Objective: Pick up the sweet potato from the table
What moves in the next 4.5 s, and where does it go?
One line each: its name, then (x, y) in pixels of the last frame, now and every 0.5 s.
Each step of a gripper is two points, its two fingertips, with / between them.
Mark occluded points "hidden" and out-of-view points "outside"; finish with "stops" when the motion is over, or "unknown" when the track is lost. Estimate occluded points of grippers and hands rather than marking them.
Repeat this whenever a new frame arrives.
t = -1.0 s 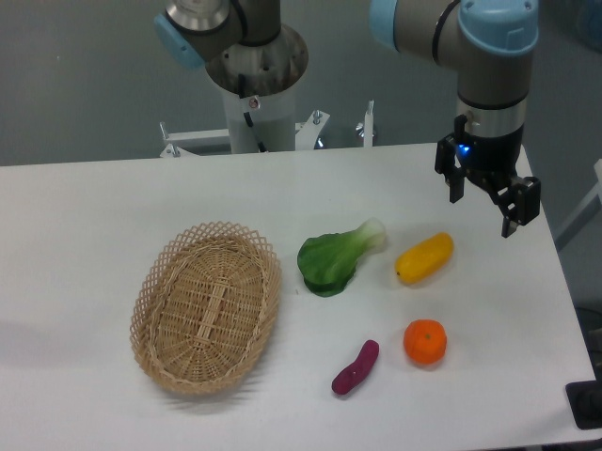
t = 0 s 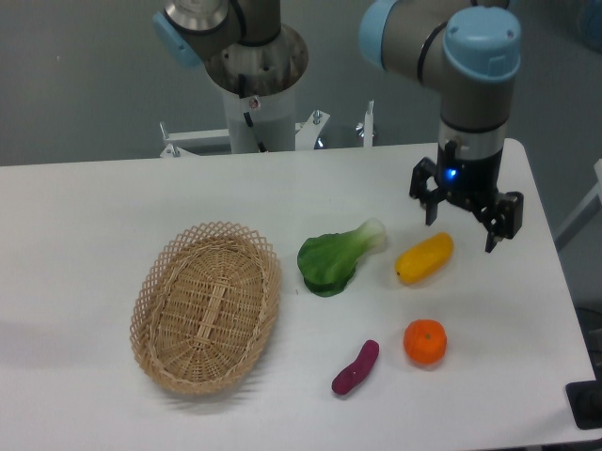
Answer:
purple sweet potato: (357, 368) (357, 368) (357, 368) (357, 368) (357, 368) (361, 367) (394, 336) (436, 277) (464, 224) (468, 214)
gripper: (488, 244)/(433, 221) (440, 314)/(386, 293) (389, 361)/(344, 333) (374, 374)/(331, 347) (361, 374)/(345, 364) (363, 373)/(356, 369) (399, 345)/(392, 341) (445, 279)/(436, 275) (474, 223)/(466, 218) (476, 220)/(467, 215)

